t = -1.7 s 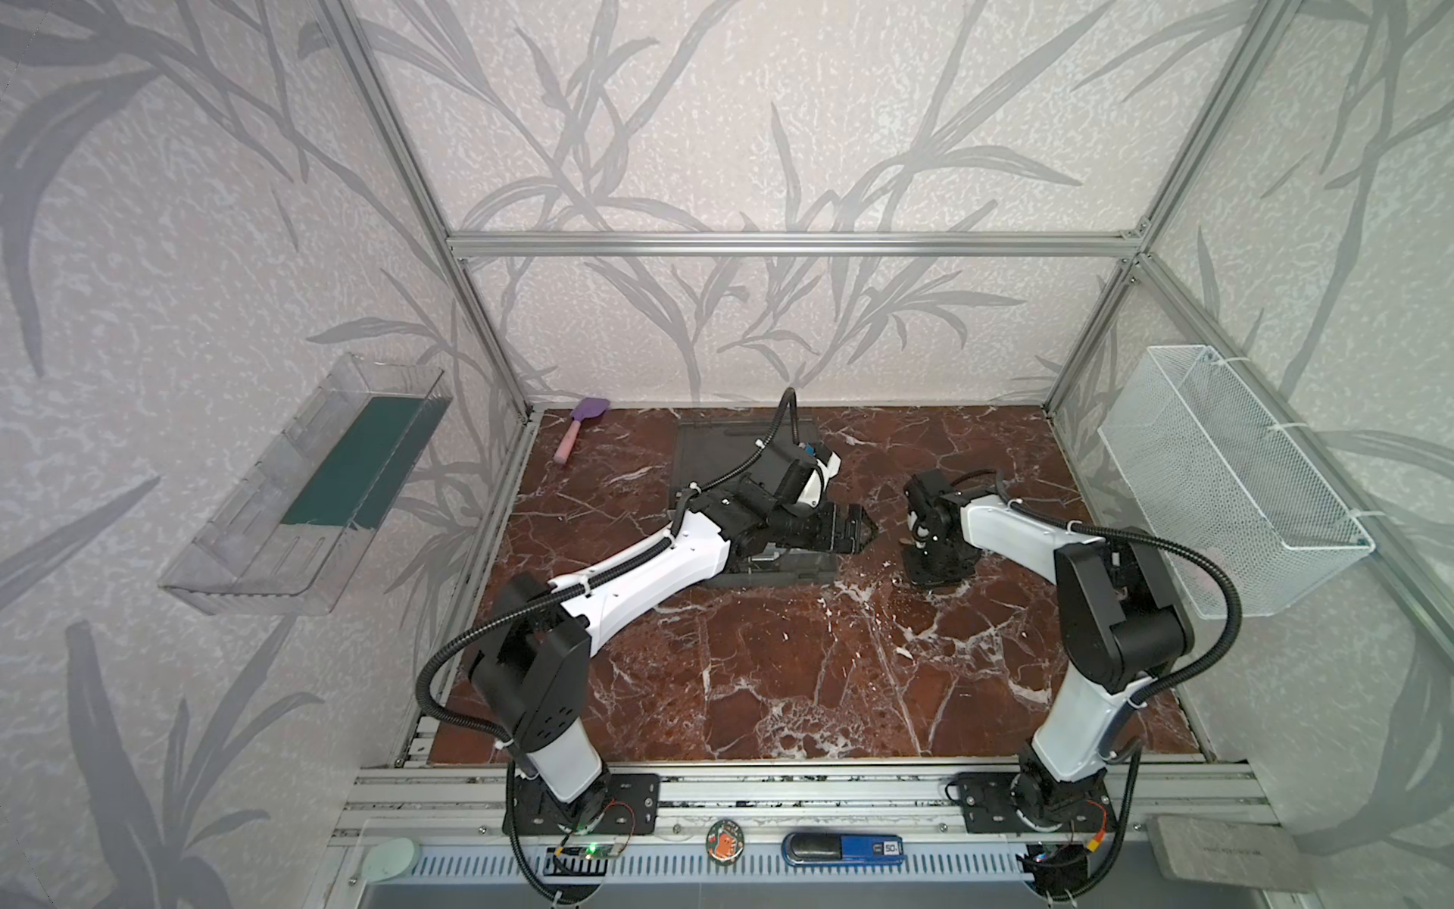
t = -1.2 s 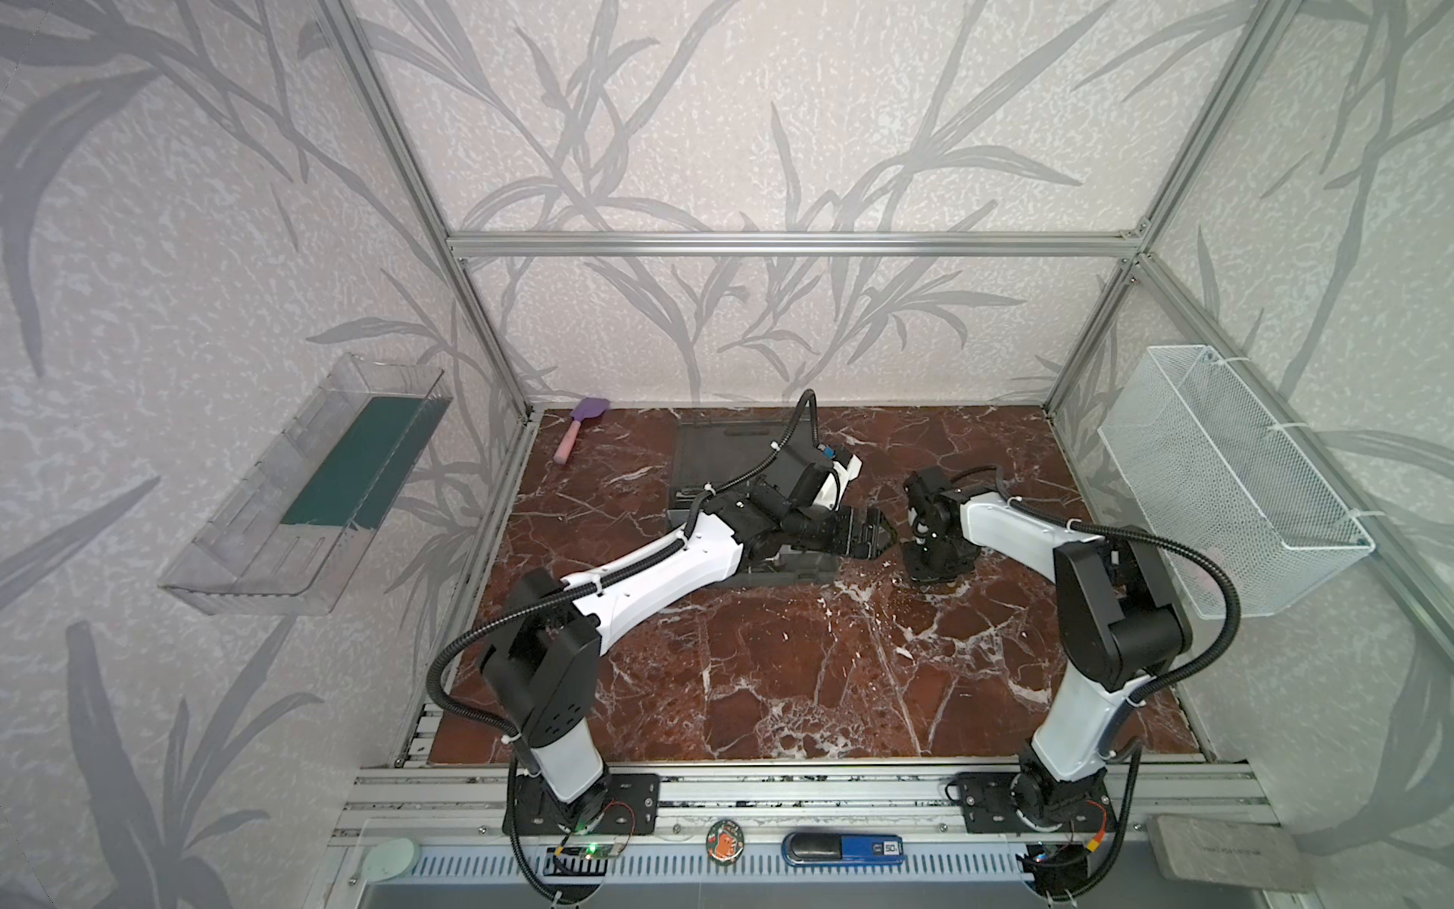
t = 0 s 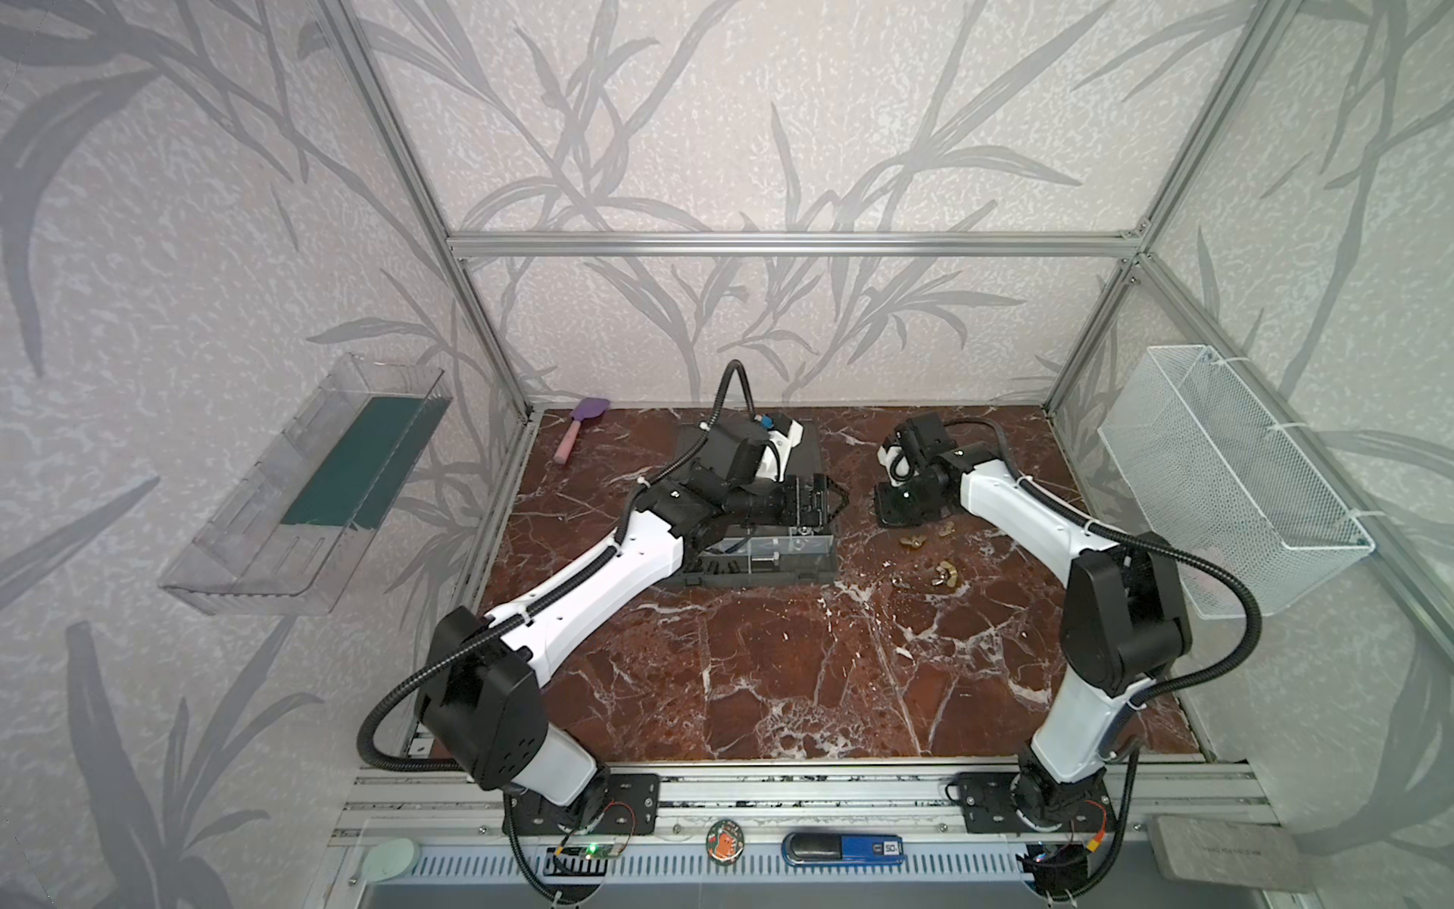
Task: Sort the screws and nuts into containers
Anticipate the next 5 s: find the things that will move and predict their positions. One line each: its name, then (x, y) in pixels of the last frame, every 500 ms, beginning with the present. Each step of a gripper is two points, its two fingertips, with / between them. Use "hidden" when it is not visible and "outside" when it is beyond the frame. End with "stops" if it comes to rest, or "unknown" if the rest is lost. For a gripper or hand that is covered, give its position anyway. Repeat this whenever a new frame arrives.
robot's left gripper: (798, 498)/(847, 498) (748, 495)/(795, 488) (734, 499)/(780, 490) (734, 501)/(780, 491) (744, 501)/(789, 489) (813, 514)/(859, 509) (852, 530)/(899, 527) (853, 533)/(902, 530) (852, 533)/(900, 531) (848, 531)/(898, 530) (840, 529)/(890, 530)
robot's right gripper: (877, 520)/(880, 520) (794, 506)/(797, 506) (772, 521)/(778, 521) (772, 517)/(781, 516) (806, 499)/(818, 497) (879, 553)/(893, 552) (890, 576)/(904, 576) (891, 578)/(904, 578) (891, 578)/(898, 579) (890, 574)/(894, 574) (890, 562)/(893, 562)

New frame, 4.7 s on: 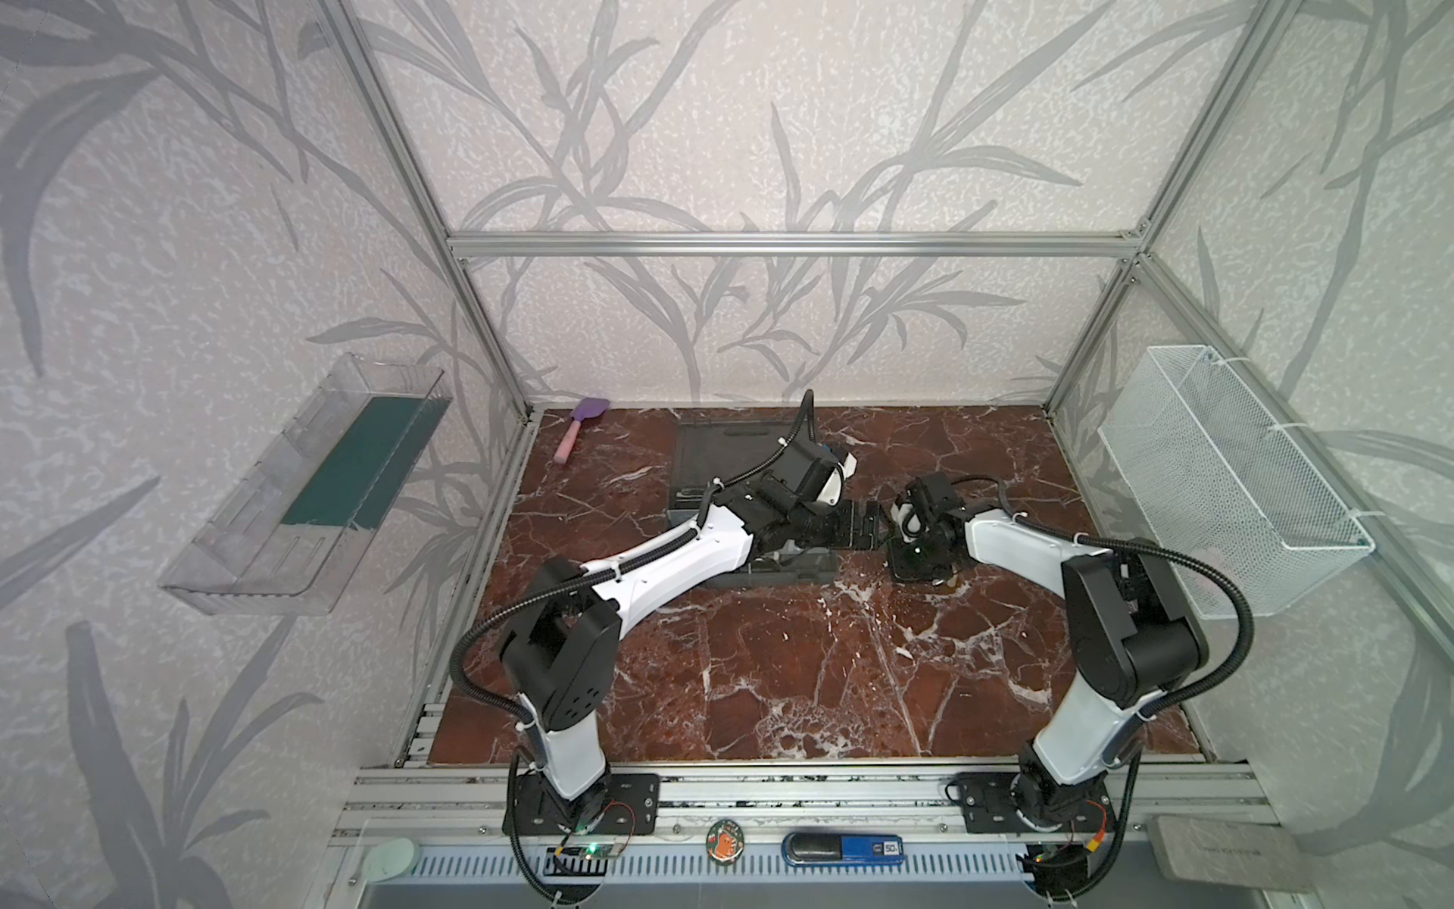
robot's left gripper: (844, 532)/(895, 533) (831, 521)/(882, 523) (759, 514)/(807, 505) (722, 523)/(766, 507) (715, 522)/(759, 504) (717, 523)/(761, 505) (766, 522)/(814, 514) (815, 535)/(864, 535) (831, 546)/(880, 548) stops
robot's right gripper: (892, 575)/(895, 575) (883, 544)/(887, 545) (835, 508)/(838, 508) (772, 505)/(775, 505) (764, 516)/(773, 516) (771, 506)/(786, 505) (837, 502)/(867, 503) (897, 534)/(948, 544) (915, 558)/(953, 566) (923, 568)/(943, 572) (930, 571)/(946, 574)

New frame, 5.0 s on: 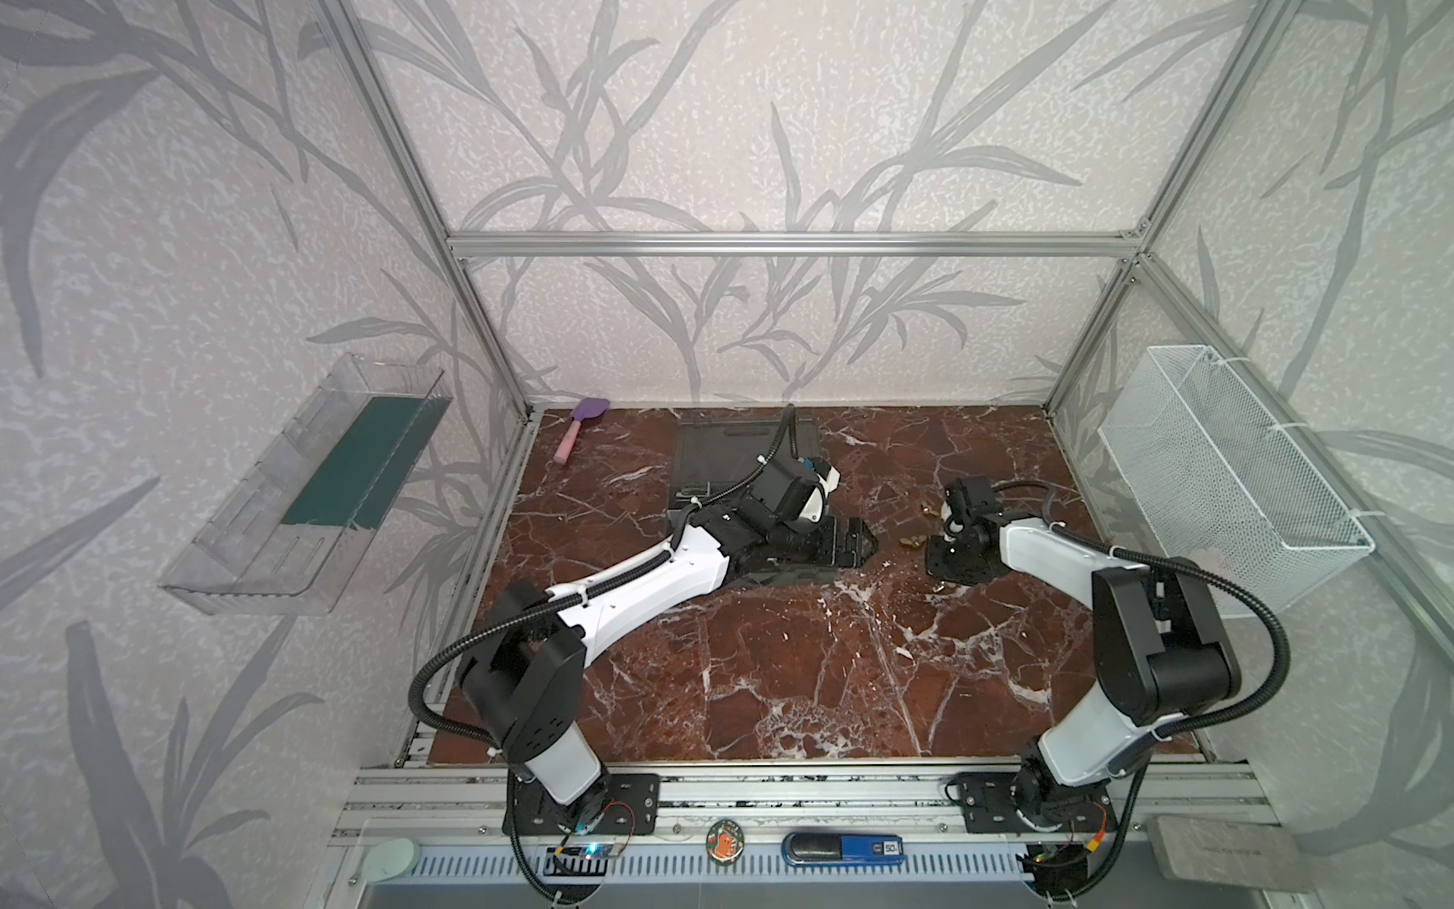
robot's left gripper: (828, 546)/(878, 548) (828, 546)/(878, 548) (828, 544)/(878, 547) (827, 544)/(878, 547) (820, 536)/(871, 539) (761, 513)/(811, 508) (729, 526)/(778, 519) (721, 525)/(769, 516) (723, 526)/(771, 517) (756, 525)/(803, 520) (818, 549)/(865, 549)
robot's right gripper: (930, 571)/(946, 574) (936, 581)/(947, 583) (939, 581)/(946, 582) (937, 580)/(940, 580) (923, 557)/(927, 557) (857, 496)/(859, 496) (781, 511)/(784, 511) (766, 519)/(774, 519) (771, 517)/(782, 516) (870, 499)/(885, 499) (937, 554)/(954, 554)

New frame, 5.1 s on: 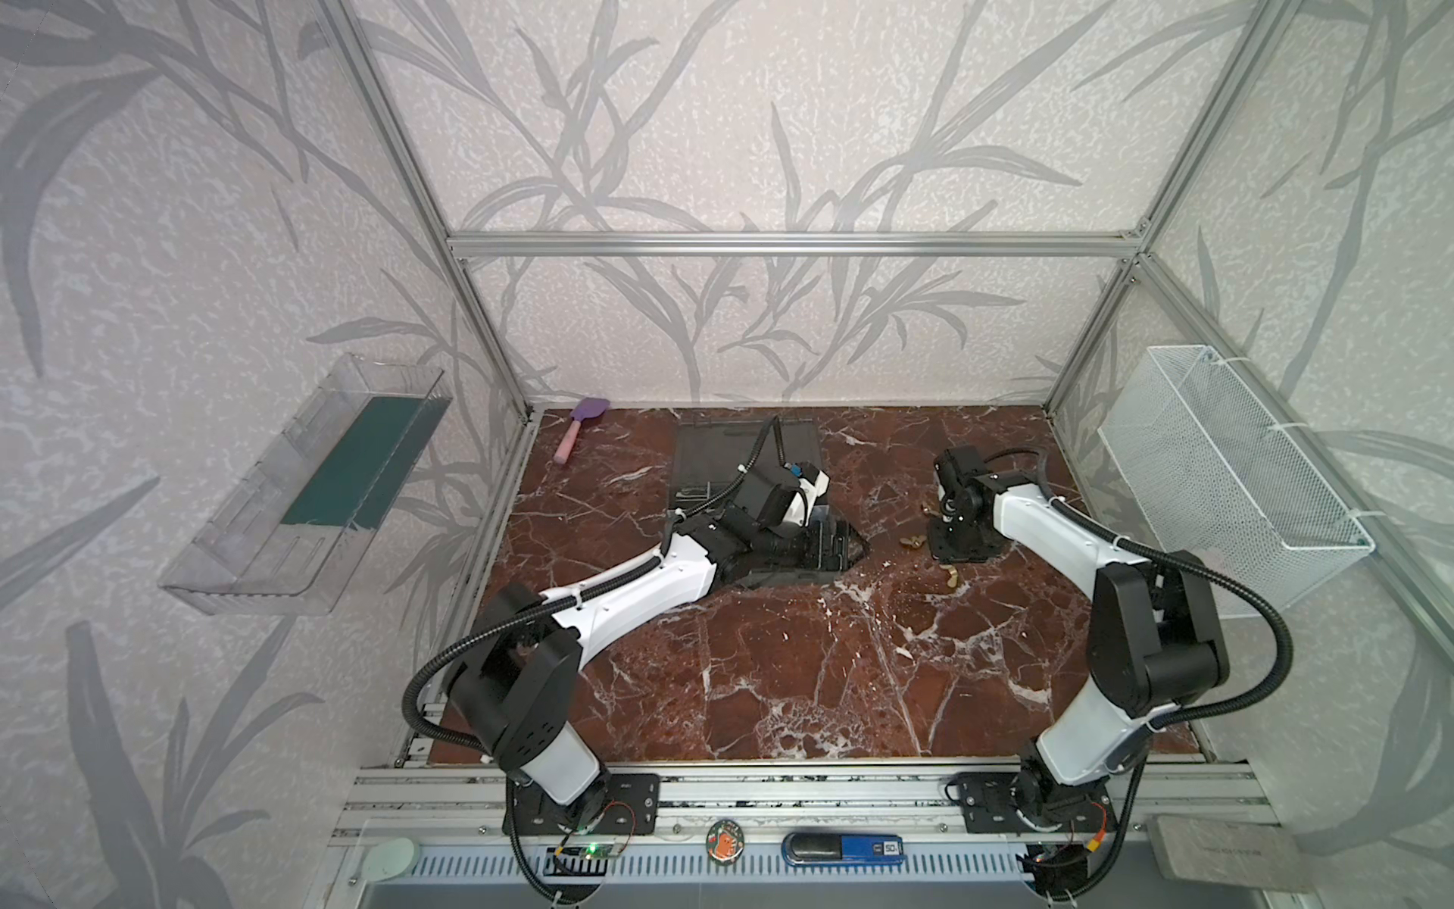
robot's left gripper: (821, 548)/(867, 548) (820, 547)/(867, 547) (818, 546)/(865, 547) (810, 548)/(857, 549) (761, 510)/(808, 506) (714, 520)/(758, 507) (697, 532)/(737, 511) (694, 531)/(733, 509) (698, 532)/(737, 511) (748, 531)/(792, 520) (786, 538)/(831, 534)
robot's right gripper: (943, 557)/(959, 557) (949, 576)/(963, 574) (951, 571)/(957, 570) (942, 567)/(948, 566) (874, 525)/(880, 524) (783, 491)/(788, 491) (727, 512)/(732, 512) (722, 522)/(733, 521) (740, 510)/(756, 509) (834, 491)/(865, 490) (893, 510)/(945, 516)

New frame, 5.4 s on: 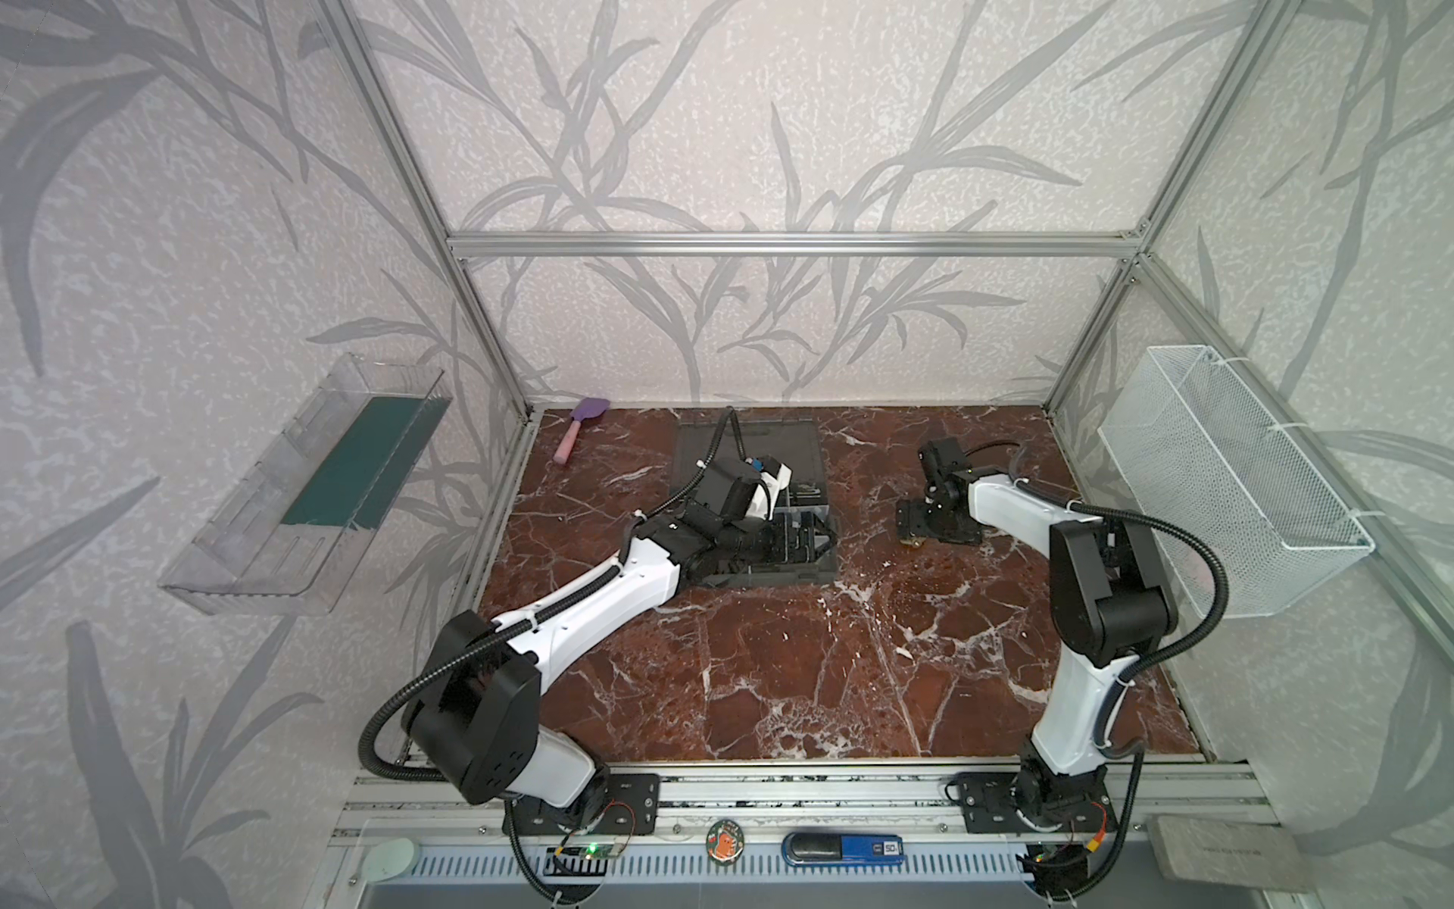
robot's left gripper: (790, 544)/(836, 541) (791, 545)/(837, 541) (792, 543)/(838, 539) (795, 542)/(840, 539) (794, 539)/(840, 536) (792, 541)/(839, 538) (792, 541)/(839, 538) (786, 541)/(834, 540) (756, 522)/(803, 517) (712, 530)/(757, 517) (696, 533)/(739, 517)
robot's right gripper: (903, 530)/(956, 536) (909, 525)/(962, 528) (910, 537)/(963, 535) (912, 549)/(966, 546) (904, 545)/(939, 542) (908, 543)/(926, 539) (917, 546)/(924, 544) (906, 542)/(912, 540) (857, 505)/(863, 504) (769, 493)/(775, 492) (724, 519)/(730, 518)

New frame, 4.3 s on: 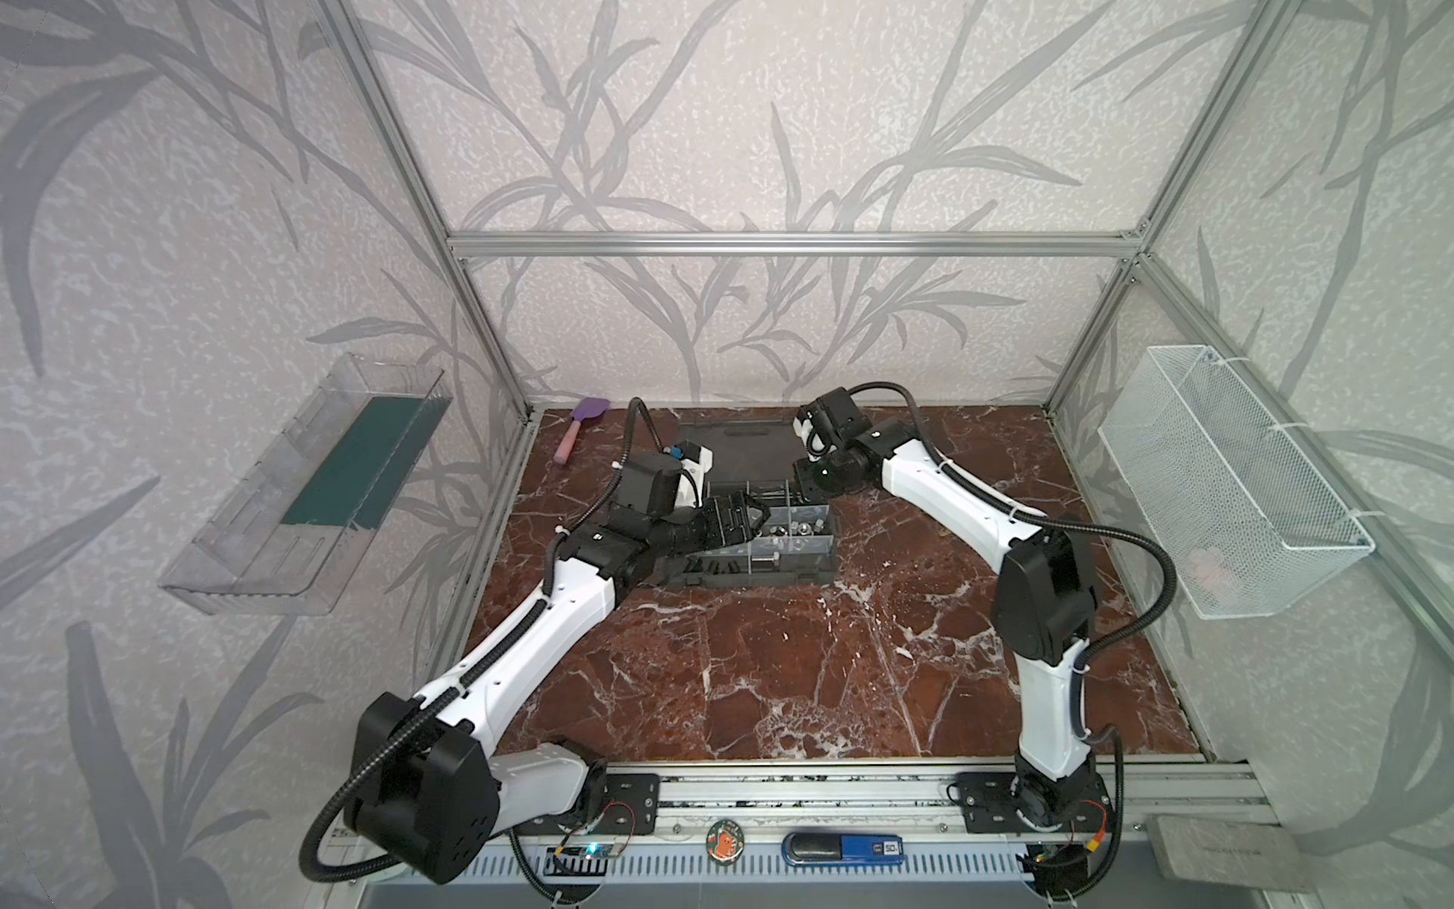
robot's left gripper: (724, 524)/(769, 513) (701, 532)/(744, 516) (695, 534)/(738, 517) (695, 534)/(738, 516) (716, 533)/(760, 519) (785, 535)/(832, 532) (817, 531)/(864, 530) stops
robot's right gripper: (801, 488)/(807, 487) (732, 508)/(738, 507) (724, 524)/(734, 521) (726, 524)/(739, 520) (778, 495)/(797, 490) (902, 497)/(925, 498) (950, 511)/(975, 515) (946, 529)/(964, 531) stops

